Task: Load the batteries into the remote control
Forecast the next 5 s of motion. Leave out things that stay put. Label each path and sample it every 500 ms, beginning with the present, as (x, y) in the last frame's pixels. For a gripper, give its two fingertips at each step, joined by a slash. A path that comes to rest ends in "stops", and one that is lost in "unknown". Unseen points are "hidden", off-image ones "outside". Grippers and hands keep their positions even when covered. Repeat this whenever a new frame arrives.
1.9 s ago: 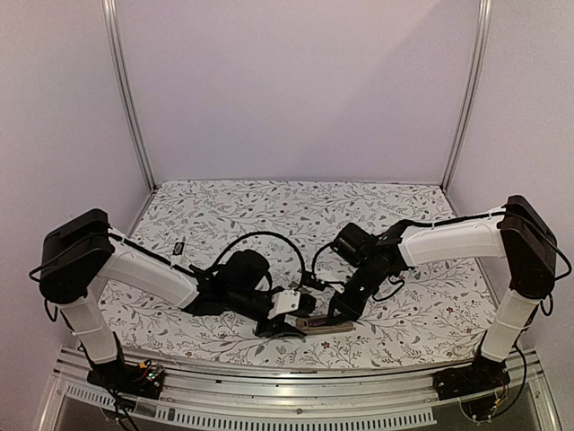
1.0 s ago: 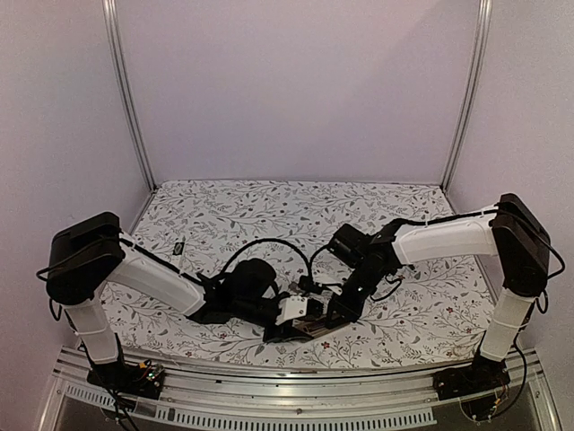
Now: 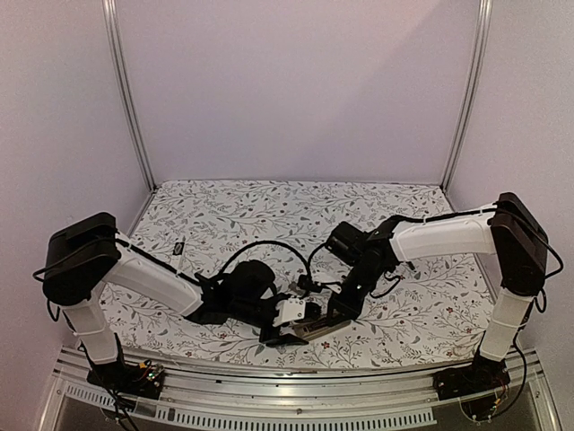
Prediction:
robot's left gripper: (309, 318)/(307, 344) (306, 314)/(304, 337) (307, 315)/(304, 341) (310, 314)/(306, 342) (305, 312)/(304, 335) (306, 314)/(304, 337) (309, 318)/(307, 337) (312, 318)/(309, 339) (316, 319)/(314, 336) (316, 324)/(314, 339) (319, 325)/(317, 339)

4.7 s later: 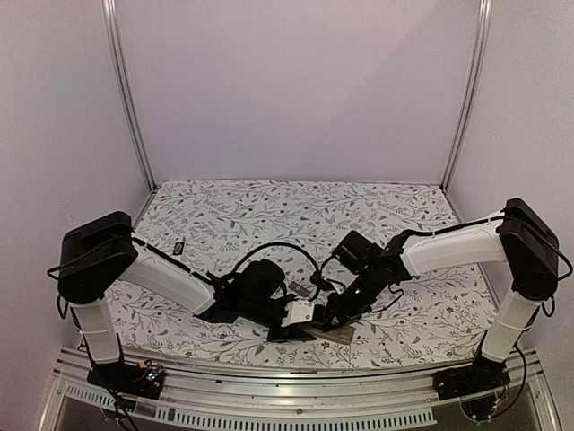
robot's left gripper: (317, 325)/(315, 339) (320, 326)/(318, 335) (320, 326)/(319, 330) (320, 326)/(320, 328) (321, 325)/(320, 330) (319, 325)/(318, 328) (318, 327)/(317, 329) (315, 324)/(313, 332) (288, 300)/(290, 322) (256, 284)/(267, 304) (233, 266)/(252, 282)
robot's right gripper: (324, 330)/(325, 329) (323, 330)/(325, 330) (323, 330)/(325, 330) (323, 330)/(325, 329) (323, 329)/(325, 329) (321, 327)/(325, 326) (321, 326)/(327, 324) (322, 317)/(327, 315) (314, 323)/(322, 315) (313, 337)/(319, 319) (315, 338)/(318, 322)

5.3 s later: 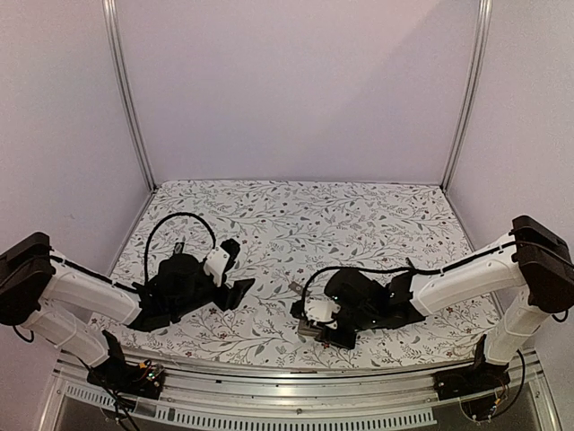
small dark battery: (410, 264) (410, 264) (410, 264) hidden hidden (410, 264) (410, 264) (408, 259) (399, 242) (363, 208) (326, 173)
robot's left gripper: (234, 264)/(253, 280) (235, 263)/(254, 280) (235, 263)/(254, 280) (236, 263)/(255, 280) (236, 263)/(255, 280) (237, 263)/(256, 280) (238, 261)/(257, 278) (238, 262)/(257, 279) (239, 261)/(258, 278) (254, 226)/(272, 248) (301, 178)/(317, 207)
robot's right gripper: (316, 340)/(320, 324) (310, 337)/(313, 324) (310, 334)/(312, 326) (308, 331)/(312, 317) (321, 275)/(331, 263) (403, 258)/(418, 256) (408, 263)/(417, 261) (407, 263)/(409, 262) (399, 237)/(400, 237) (349, 174)/(350, 173) (326, 173)/(327, 171)

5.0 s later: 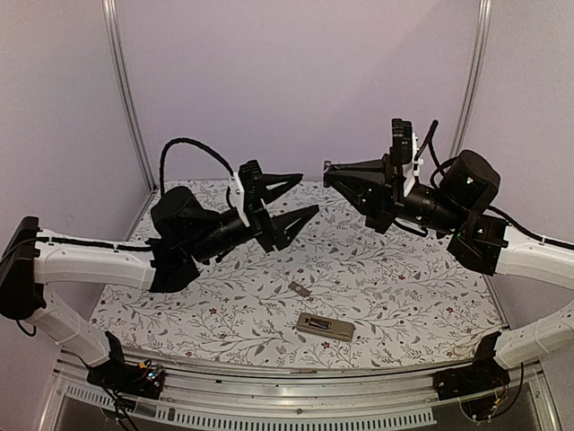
robot's left gripper: (301, 178)/(317, 207) (321, 181)/(330, 200) (328, 185)/(333, 196) (329, 186)/(333, 195) (329, 192)/(330, 194) (301, 194)/(302, 196) (289, 216)/(290, 218) (291, 219)/(292, 221) (294, 221)/(295, 223) (296, 222)/(297, 225) (276, 205)/(291, 237)
robot's right gripper: (326, 173)/(327, 171) (326, 176)/(326, 174) (325, 177)/(326, 175) (325, 178)/(326, 176) (325, 183)/(326, 181) (324, 186)/(338, 168) (295, 209)/(309, 202) (295, 213)/(304, 209) (297, 217)/(305, 214) (303, 218)/(305, 217) (310, 207)/(311, 206)

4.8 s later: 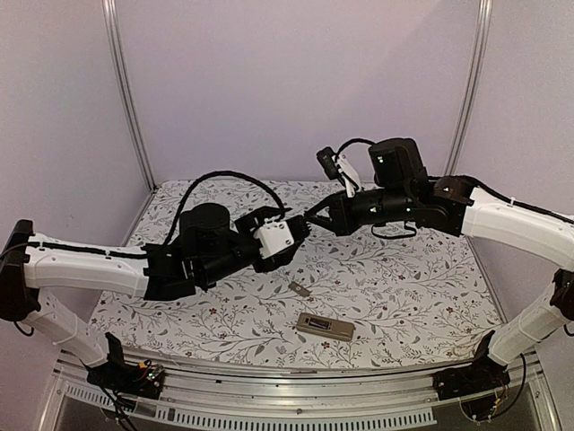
small dark battery: hidden (306, 198) (305, 200) (305, 200) (305, 200) (299, 249) (308, 301) (315, 319) stops
robot's left gripper: (288, 210)/(301, 239) (288, 202)/(297, 229) (290, 191)/(295, 209) (297, 198)/(298, 203) (297, 201)/(297, 202) (284, 234)/(285, 236) (302, 307)/(302, 309) (312, 314)/(312, 316) stops
robot's right gripper: (307, 216)/(309, 215) (311, 195)/(312, 193) (310, 197)/(311, 195) (310, 198)/(311, 196) (310, 198)/(311, 194) (329, 211)/(342, 202) (349, 285)/(365, 284) (347, 291)/(362, 290) stops

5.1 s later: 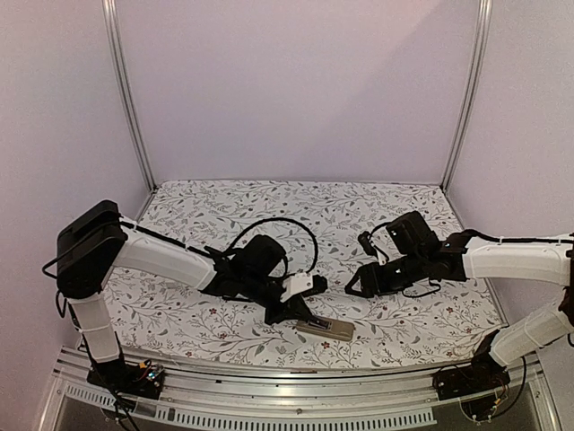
grey remote control: (326, 327) (326, 327) (326, 327) (326, 327) (326, 327) (327, 328) (329, 329) (331, 332) (334, 335) stops
small dark battery: (318, 324) (318, 324) (319, 325) (319, 325) (319, 325) (320, 325) (322, 326) (324, 328) (327, 330) stops
small dark battery: (318, 321) (319, 321) (320, 322) (320, 322) (321, 322) (322, 322) (323, 323) (326, 325) (329, 328) stops
robot's left gripper: (309, 316)/(309, 318) (311, 320)/(311, 321) (313, 320)/(312, 321) (313, 320)/(313, 322) (314, 321)/(314, 322) (315, 321)/(315, 323) (316, 321)/(316, 323) (318, 321)/(317, 323) (320, 323)/(320, 324) stops
robot's right gripper: (347, 290)/(361, 289) (344, 292)/(358, 291) (340, 308)/(347, 307) (333, 312)/(337, 312) (336, 316)/(343, 316) (343, 329)/(355, 315) (339, 341)/(352, 323) (334, 341)/(347, 325) (335, 345)/(348, 326) (342, 319)/(352, 305) (334, 312)/(339, 307)

